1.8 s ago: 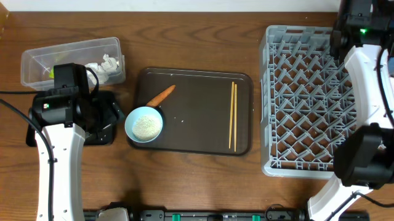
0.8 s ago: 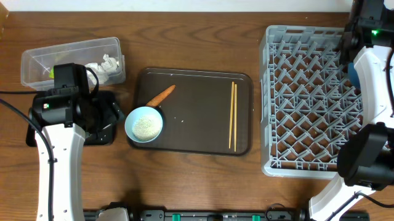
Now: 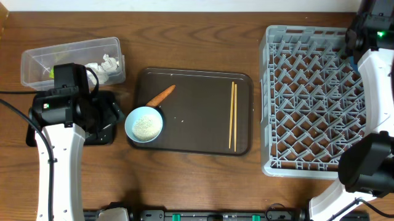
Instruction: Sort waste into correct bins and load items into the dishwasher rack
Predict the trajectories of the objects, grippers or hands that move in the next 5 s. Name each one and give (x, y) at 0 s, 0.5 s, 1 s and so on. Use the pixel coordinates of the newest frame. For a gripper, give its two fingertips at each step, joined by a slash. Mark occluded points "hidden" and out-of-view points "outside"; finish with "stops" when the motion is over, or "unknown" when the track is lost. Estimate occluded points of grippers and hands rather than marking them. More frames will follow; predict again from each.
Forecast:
dark blue plate: (373, 56) (376, 58) hidden (369, 52) stops
robot's right gripper: outside outside outside (381, 56)/(387, 54) (343, 78)/(378, 74) (351, 69)/(391, 69) (319, 76)/(352, 75) (229, 98)/(249, 93) (219, 116)/(235, 116) (220, 120)/(236, 121) (216, 119)/(232, 120)

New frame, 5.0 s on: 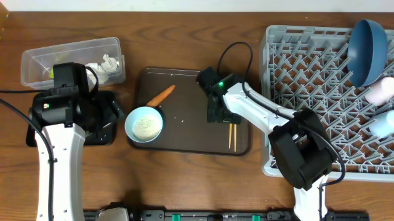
wooden chopstick: (231, 115) (228, 115) (228, 115) (229, 114) (272, 94) (272, 112) (272, 122) stops
wooden chopstick: (235, 118) (235, 118) (235, 118) (235, 118) (235, 118) (235, 118) (235, 118) (235, 118) (235, 118) (234, 118) (254, 115)
robot's right gripper: (216, 119)/(232, 120) (220, 122)/(229, 122) (227, 123)/(228, 123) (230, 121)/(230, 121) (271, 102)/(272, 102) (277, 121)/(278, 121) (269, 115)/(280, 115) (229, 99)/(245, 97) (231, 116)/(242, 116) (235, 116)/(235, 116) (237, 101)/(237, 101)

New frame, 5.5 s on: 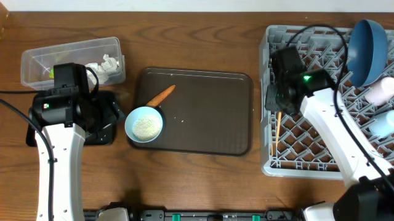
wooden chopstick: (280, 111) (277, 120) stops
light blue bowl: (143, 125) (143, 125) (143, 125) (143, 125) (143, 125) (143, 125) (146, 124) (148, 124) (145, 124) (130, 119) (110, 110)
white rice: (146, 127) (146, 127) (146, 127) (146, 127) (146, 127) (146, 127) (148, 127) (150, 127) (146, 127) (131, 122) (109, 113)
robot's left gripper: (90, 130)/(117, 114) (90, 130)/(117, 114) (90, 130)/(117, 114) (123, 117)/(151, 109) (148, 118)/(172, 115) (156, 123)/(177, 121) (163, 122)/(172, 121) (166, 122)/(169, 122) (165, 126)/(165, 126) (148, 114)/(149, 114) (127, 97)/(127, 97)
robot's right gripper: (281, 104)/(281, 104) (274, 115)/(278, 115) (272, 114)/(282, 114) (294, 108)/(314, 111) (296, 113)/(317, 115) stops

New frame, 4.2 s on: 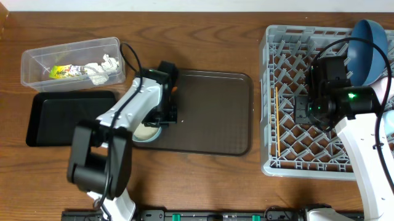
light blue bowl: (143, 125) (122, 115) (102, 106) (89, 102) (81, 100) (75, 98) (76, 100) (75, 101) (76, 103) (103, 101) (148, 101)
white rice: (144, 127) (122, 118) (100, 110) (87, 107) (81, 116) (79, 123) stops
robot's left gripper: (161, 125)/(162, 125) (136, 109)/(136, 109) (118, 93)/(119, 93) (97, 92)/(97, 91) (82, 89)/(82, 88) (77, 90)/(77, 89) (77, 93)/(76, 92) (71, 94)/(71, 94) (69, 94)/(69, 94) (100, 90)/(100, 89) (170, 99)/(170, 99)

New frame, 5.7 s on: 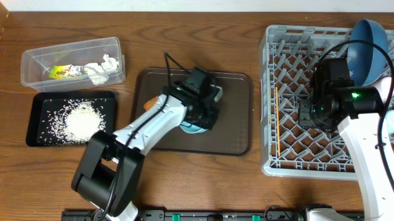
light blue bowl: (195, 117) (206, 118) (208, 120) (209, 120) (228, 102) (250, 80) (313, 63) (339, 65) (331, 69) (325, 73) (321, 76)
robot's left gripper: (213, 122)/(214, 122) (212, 123)/(220, 126) (142, 101)/(163, 100) (108, 112)/(131, 101) stops
robot's right gripper: (305, 118)/(319, 119) (305, 118)/(319, 119) (263, 78)/(284, 77) (216, 101)/(230, 97) (219, 118)/(224, 116) (238, 102)/(238, 102) (340, 63)/(340, 63) (353, 66)/(353, 66) (342, 70)/(342, 70) (342, 75)/(342, 75) (331, 75)/(331, 75)

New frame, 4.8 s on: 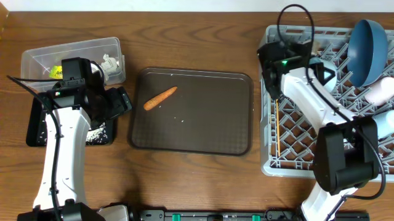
light blue bowl: (323, 75) (318, 76) (311, 87) hidden hidden hidden (307, 95) stops
robot's left gripper: (108, 115)/(131, 103) (108, 115)/(131, 104) (108, 115)/(131, 104) (108, 115)/(131, 104) (108, 115)/(131, 104) (133, 93)/(155, 84) (138, 83)/(162, 88) (147, 88)/(168, 97) (155, 99)/(169, 105) (157, 103)/(165, 107) (157, 105)/(162, 107)
robot's right gripper: (333, 74)/(333, 74) (322, 81)/(329, 79) (307, 95)/(321, 92) (289, 94)/(311, 92) (241, 96)/(266, 92) (243, 108)/(267, 104) (301, 115)/(333, 121) (304, 115)/(335, 121) stops

